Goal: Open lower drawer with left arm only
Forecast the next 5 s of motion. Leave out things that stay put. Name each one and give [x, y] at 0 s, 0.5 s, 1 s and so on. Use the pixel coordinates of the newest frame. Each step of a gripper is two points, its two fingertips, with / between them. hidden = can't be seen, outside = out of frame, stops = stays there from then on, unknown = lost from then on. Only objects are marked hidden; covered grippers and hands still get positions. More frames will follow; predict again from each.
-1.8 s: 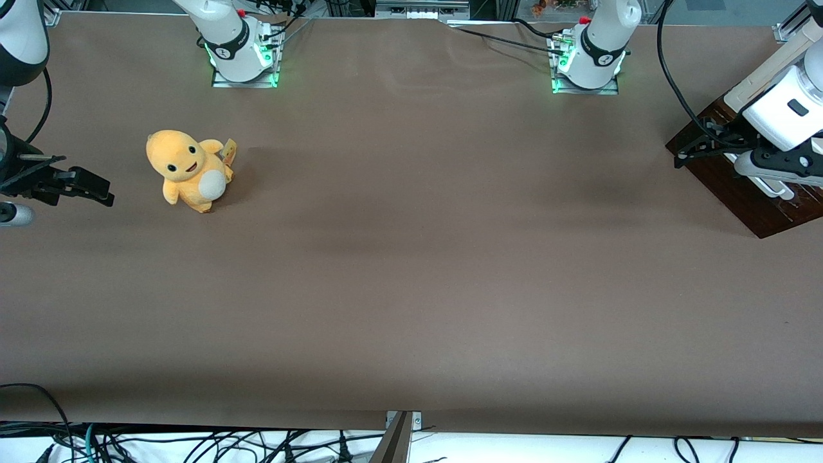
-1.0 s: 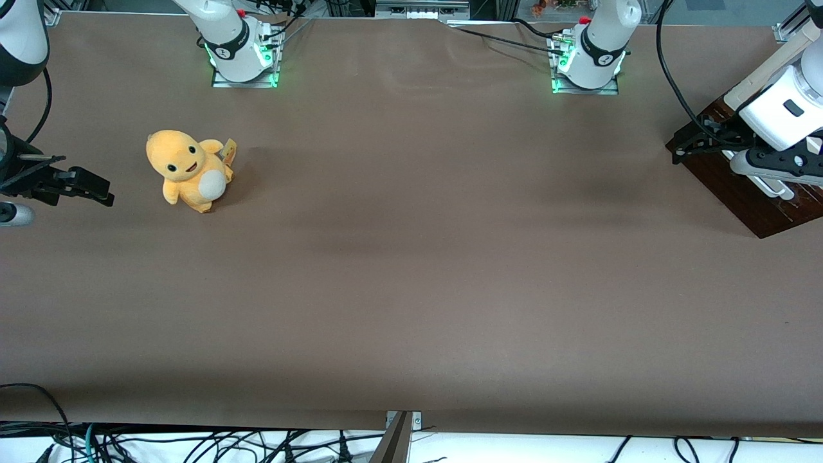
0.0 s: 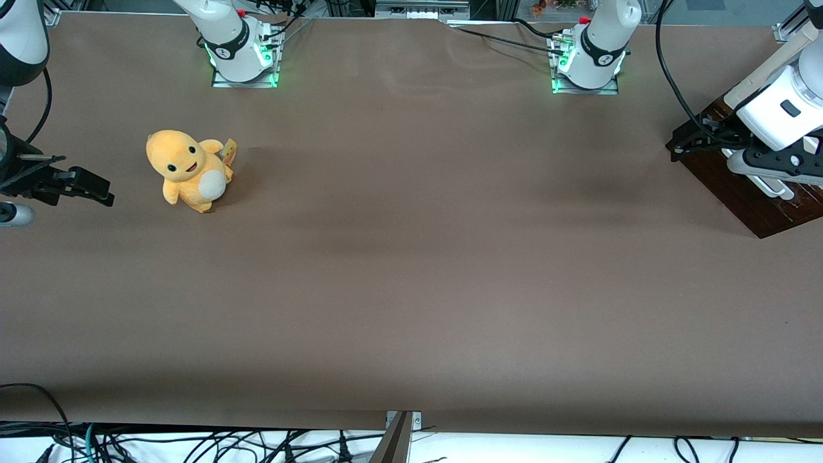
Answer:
gripper: [674, 158]/[726, 165] [674, 154]/[726, 161] [689, 151]/[744, 155] [709, 167]/[767, 156] [711, 189]/[760, 172] [720, 179]/[754, 160] [730, 171]/[761, 152] [730, 163]/[753, 151] [735, 160]/[745, 155] stops

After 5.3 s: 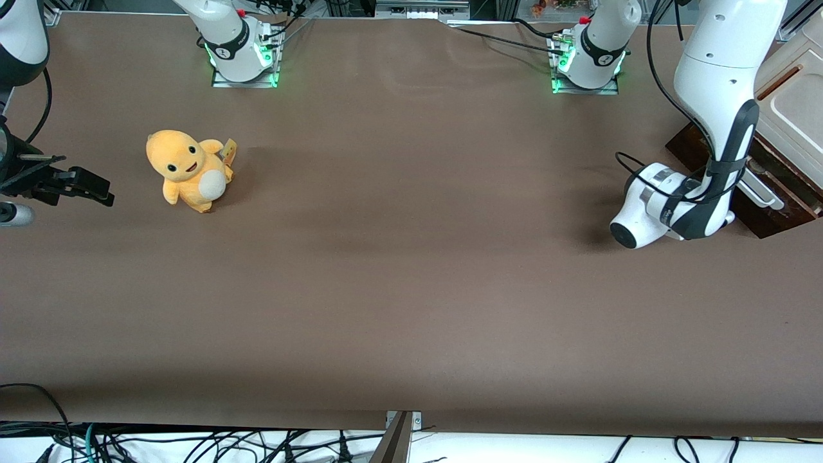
dark wooden lower drawer with metal handle: [760, 168] [756, 171] [749, 175] stops
gripper: [728, 168]/[734, 165] [720, 175]/[726, 172] [706, 181]/[712, 178] [704, 182]/[713, 178] [682, 195]/[712, 181] [645, 205]/[685, 192] [615, 192]/[664, 184] [631, 193]/[683, 187] [674, 191]/[727, 193] [674, 189]/[727, 190] [682, 188]/[735, 189]

